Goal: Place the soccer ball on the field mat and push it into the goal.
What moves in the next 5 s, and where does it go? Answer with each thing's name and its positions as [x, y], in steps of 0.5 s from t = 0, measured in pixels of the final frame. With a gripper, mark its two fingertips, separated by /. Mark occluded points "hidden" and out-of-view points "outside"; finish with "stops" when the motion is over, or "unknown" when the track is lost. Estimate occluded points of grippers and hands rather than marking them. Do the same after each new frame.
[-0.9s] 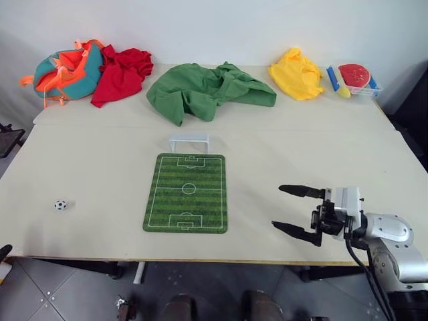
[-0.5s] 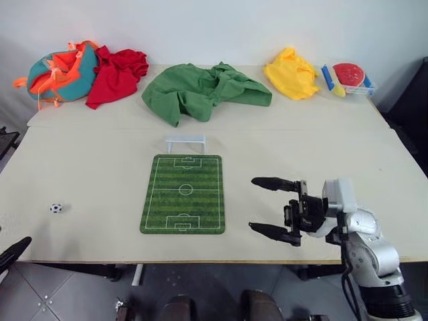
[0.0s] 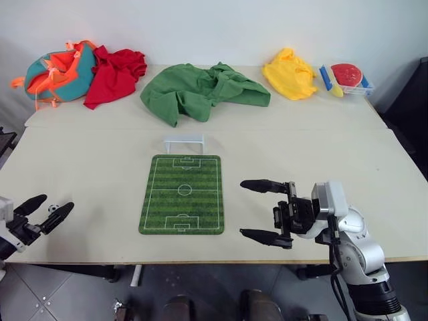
small black and white soccer ball: [53, 209] [54, 209] [63, 200] [161, 210] [184, 217] [181, 219] [175, 220] [171, 222] [173, 221] [175, 218] [179, 209]
left gripper: [47, 195]/[74, 203] [50, 203]/[71, 208] [62, 195]/[74, 200] [164, 206]/[166, 217] [189, 213]/[188, 224] [189, 210]/[188, 230] [190, 206]/[188, 229] [142, 213]/[144, 231] [150, 218]/[152, 230] [175, 220]/[176, 227] [189, 215]/[191, 219]
right gripper: [240, 184]/[239, 230] [246, 180]/[242, 223] [253, 179]/[247, 221] [264, 202]/[264, 248] [277, 209]/[275, 253] [279, 205]/[275, 248] [276, 205]/[272, 247] [275, 199]/[271, 242] [278, 204]/[274, 245] [280, 211]/[277, 252] [281, 208]/[276, 248]

